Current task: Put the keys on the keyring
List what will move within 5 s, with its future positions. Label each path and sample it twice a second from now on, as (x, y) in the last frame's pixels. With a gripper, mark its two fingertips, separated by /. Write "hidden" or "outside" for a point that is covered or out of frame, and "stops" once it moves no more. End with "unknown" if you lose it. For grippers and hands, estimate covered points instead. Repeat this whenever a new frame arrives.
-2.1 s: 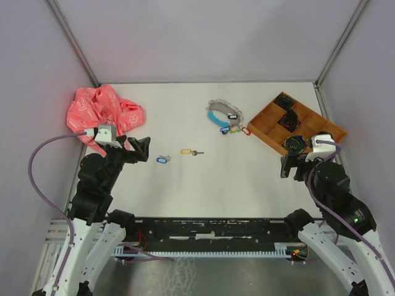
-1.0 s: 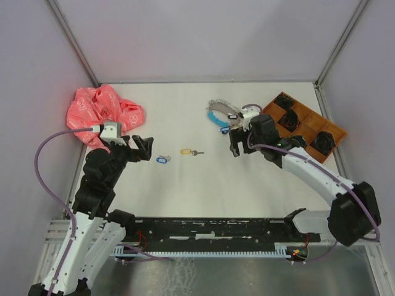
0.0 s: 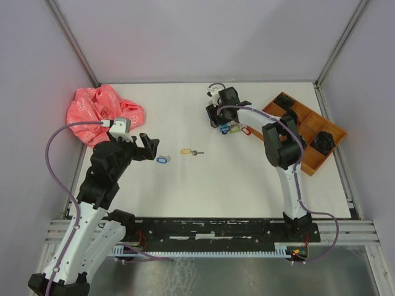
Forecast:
large keyring with blue handle and tags: (226, 115) (226, 129) (229, 158) (227, 169) (219, 167) (216, 164) (212, 157) (209, 149) (202, 145) (205, 148) (205, 150)
robot's left gripper: (137, 137)/(158, 139) (142, 138)/(162, 141) (164, 156)/(178, 154) (186, 170)/(195, 164) (202, 170)/(209, 164) (209, 166)/(210, 165) (205, 156)/(205, 156) (201, 150)/(201, 150) (195, 146)/(195, 146) (197, 147)/(197, 147) (196, 151)/(196, 151)
robot's right gripper: (213, 125)/(222, 120) (217, 137)/(221, 134) (221, 163)/(226, 160) (219, 177)/(223, 174) (212, 177)/(216, 174) (210, 176)/(214, 173) (211, 169)/(223, 158) (223, 163)/(240, 151) (226, 171)/(239, 156) (220, 177)/(228, 160) (219, 168)/(222, 162)

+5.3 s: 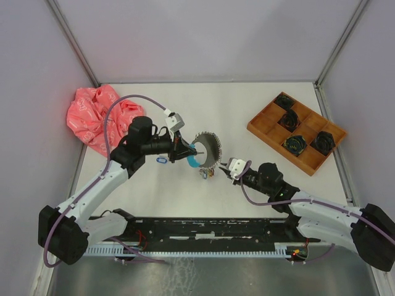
large keyring with blue handle and tags: (206, 152) (206, 152) (206, 152) (206, 153) (206, 154) (207, 154) (209, 154) (212, 156) (211, 161) (213, 168) (215, 173)
robot's left gripper: (196, 152)/(196, 152) (197, 152)/(197, 152) (197, 152)/(197, 152) (197, 152)/(197, 152) (197, 153)/(197, 153) (197, 153)/(197, 153) (200, 151)/(200, 151) (201, 155)/(202, 156) (197, 160)/(200, 161) (192, 163)/(199, 165) (192, 157)/(201, 158)
robot's right gripper: (219, 166)/(220, 164) (218, 167)/(219, 163) (218, 165)/(219, 163) (219, 164)/(220, 163) (219, 166)/(220, 165) (218, 165)/(219, 164) (220, 164)/(220, 164) (227, 169)/(227, 169) stops

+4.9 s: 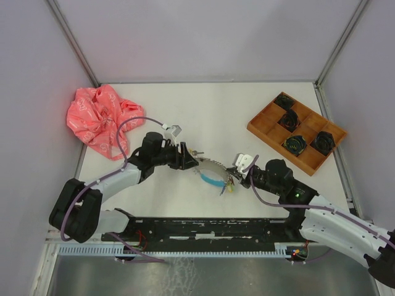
robot's left gripper: (190, 162)/(198, 163) (200, 155)/(209, 158) (202, 157)/(208, 165) (208, 157)/(211, 170) (213, 165)/(213, 170) (214, 169)/(214, 173) (216, 171)/(216, 171) (212, 166)/(212, 166) (209, 169)/(209, 169) stops
robot's right gripper: (226, 170)/(226, 170) (226, 170)/(226, 170) (222, 165)/(222, 165) (218, 166)/(218, 166) (217, 168)/(217, 168) (216, 168)/(216, 168) (216, 168)/(216, 168) (220, 171)/(221, 166) (215, 173)/(215, 170) (218, 169)/(219, 164) (215, 174)/(216, 169)

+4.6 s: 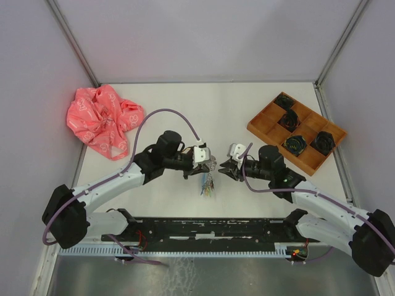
robot's left gripper: (209, 170)/(209, 170) (210, 170)/(210, 170) (210, 169)/(210, 169) (210, 169)/(210, 169) (211, 170)/(211, 170) (211, 167)/(211, 170) (211, 161)/(211, 168) (212, 164)/(213, 168) (213, 166)/(213, 169) stops
robot's right gripper: (218, 170)/(220, 165) (213, 174)/(214, 169) (214, 173)/(214, 168) (213, 171)/(214, 166) (212, 169)/(212, 167) (214, 166)/(214, 166) (215, 163)/(215, 163) (214, 161)/(214, 161) (214, 165)/(214, 165) stops

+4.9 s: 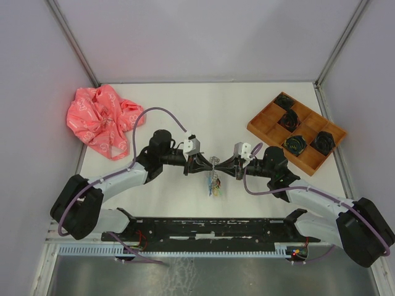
large keyring with blue handle and tags: (214, 176) (214, 176) (215, 176) (212, 175) (211, 175) (211, 174) (211, 174) (213, 173) (219, 173) (225, 175) (228, 176)
robot's left gripper: (213, 167)/(213, 168) (213, 170)/(213, 170) (213, 172)/(213, 172) (213, 173)/(213, 173) (214, 171)/(214, 171) (214, 172)/(214, 172) (215, 171)/(215, 172) (202, 148)/(212, 166) (178, 144)/(195, 148) (168, 154)/(184, 153) (165, 157)/(172, 159)
robot's right gripper: (214, 167)/(214, 167) (215, 168)/(215, 167) (218, 172)/(219, 167) (217, 171)/(217, 167) (217, 176)/(217, 171) (217, 174)/(217, 172) (217, 171)/(217, 171) (224, 170)/(224, 170) (228, 168)/(228, 168) (235, 170)/(235, 170) (235, 171)/(235, 171)

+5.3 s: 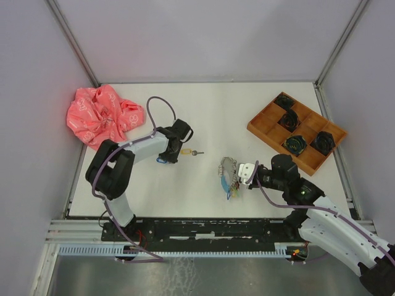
key with blue tag: (163, 159) (178, 168) (187, 178) (189, 183) (188, 183) (188, 183) (188, 183) (188, 180) (182, 183) hidden hidden
robot's left gripper: (165, 160)/(169, 162) (171, 162)/(171, 162) (181, 182)/(181, 182) (187, 173)/(193, 173) (177, 187)/(190, 186) (183, 183)/(187, 183) (182, 184)/(182, 184) (185, 179)/(185, 179) (174, 185)/(174, 185) (189, 177)/(190, 179) (184, 173)/(190, 177)
robot's right gripper: (234, 172)/(234, 172) (234, 172)/(234, 172) (233, 174)/(233, 174) (233, 176)/(233, 176) (232, 177)/(232, 177) (231, 178)/(231, 178) (231, 179)/(231, 179) (231, 180)/(231, 180) (231, 181)/(231, 181) stops

